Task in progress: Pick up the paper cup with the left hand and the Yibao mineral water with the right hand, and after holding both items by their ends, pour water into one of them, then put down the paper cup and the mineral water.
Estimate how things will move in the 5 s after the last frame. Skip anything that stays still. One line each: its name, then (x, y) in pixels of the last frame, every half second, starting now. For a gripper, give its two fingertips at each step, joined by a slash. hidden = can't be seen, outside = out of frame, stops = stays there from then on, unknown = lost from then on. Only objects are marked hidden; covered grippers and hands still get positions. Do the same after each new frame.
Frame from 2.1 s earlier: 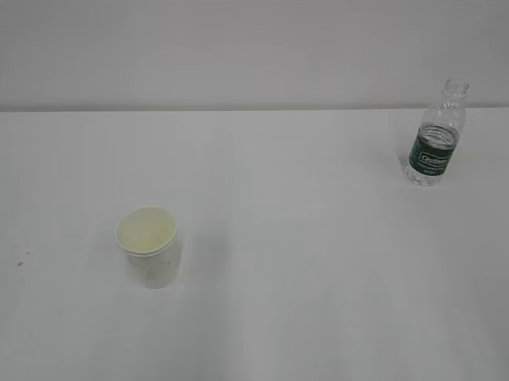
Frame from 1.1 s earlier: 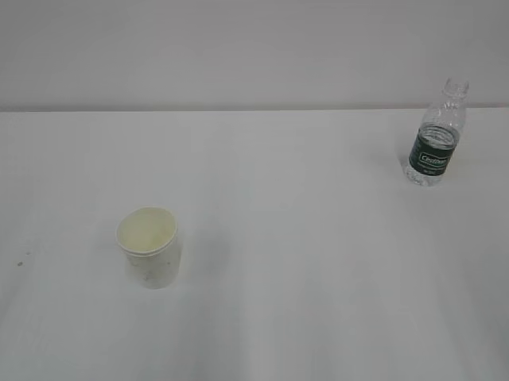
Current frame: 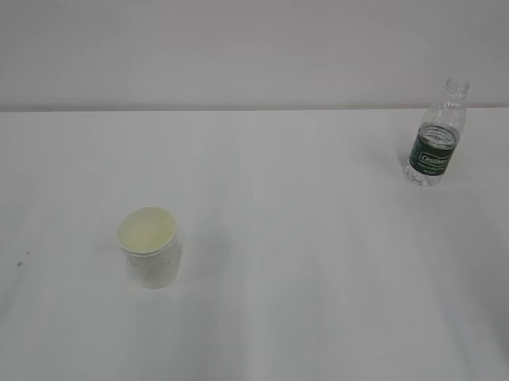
robot's right gripper: outside outside outside outside outside (500, 127)/outside (479, 139)/outside (460, 149)/(502, 145) (455, 156)/(496, 151) (455, 169)/(495, 166) (453, 179)/(492, 178)

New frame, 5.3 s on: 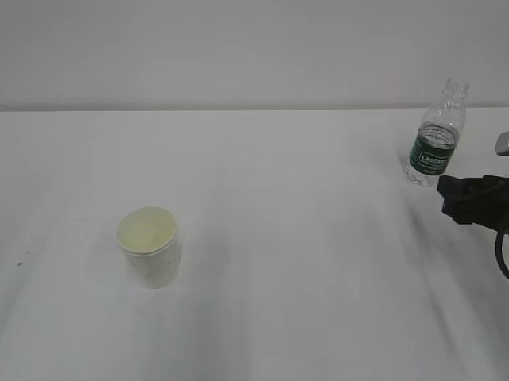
robot's right gripper: (445, 185)/(482, 184) (444, 186)/(480, 187) (439, 198)/(473, 200) (446, 198)/(482, 200) (438, 199)/(473, 201) (434, 186)/(468, 188) (428, 187)/(461, 189) (422, 180)/(454, 181) (420, 167)/(452, 168) (418, 156)/(449, 156) (414, 152)/(447, 152)

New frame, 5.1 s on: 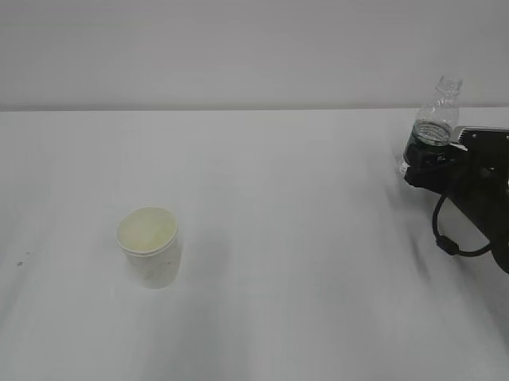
robot's right gripper: (413, 152)/(446, 152) (409, 154)/(442, 154) (402, 158)/(441, 156) (405, 157)/(443, 156) (406, 157)/(444, 156) (406, 157)/(445, 156) (406, 153)/(445, 152) (403, 158)/(440, 158) (403, 145)/(441, 145) (403, 144)/(440, 144) (407, 144)/(436, 144)

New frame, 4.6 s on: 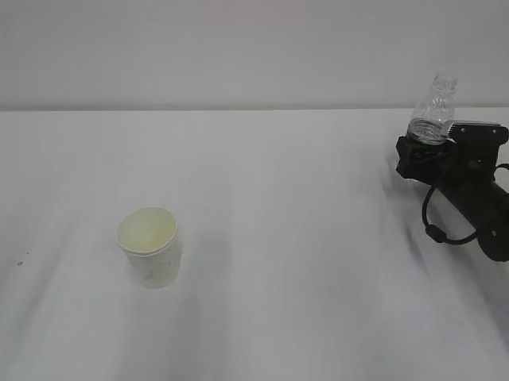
clear water bottle with green label: (428, 132) (430, 132) (425, 132) (420, 132) (414, 132) (410, 132) (404, 134) (409, 132) (418, 126) (428, 118) (429, 116)
robot's left gripper: outside outside outside/(4, 188) outside/(7, 190) outside/(7, 190) outside/(7, 190) outside/(7, 189) (5, 192)/(39, 197) (6, 192)/(40, 196) (33, 193)/(65, 198) (50, 196)/(78, 204)
robot's right gripper: (404, 144)/(439, 144) (406, 145)/(435, 144) (404, 145)/(433, 144) (403, 145)/(431, 144) (394, 147)/(421, 144) (394, 148)/(419, 144) (384, 153)/(408, 146) (388, 155)/(413, 148) (396, 146)/(422, 138) (404, 141)/(432, 133) (404, 140)/(432, 132)

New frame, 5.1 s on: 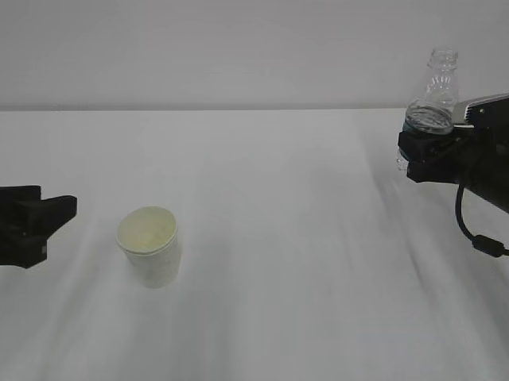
robot's left gripper: (42, 194)/(70, 201) (3, 209)/(30, 210) (20, 241)/(45, 243) (53, 260)/(75, 269) (66, 284)/(87, 298) (63, 281)/(96, 305) (55, 277)/(89, 297) (70, 260)/(102, 283) (94, 280)/(121, 306) (102, 270)/(128, 295) (127, 250)/(150, 279)

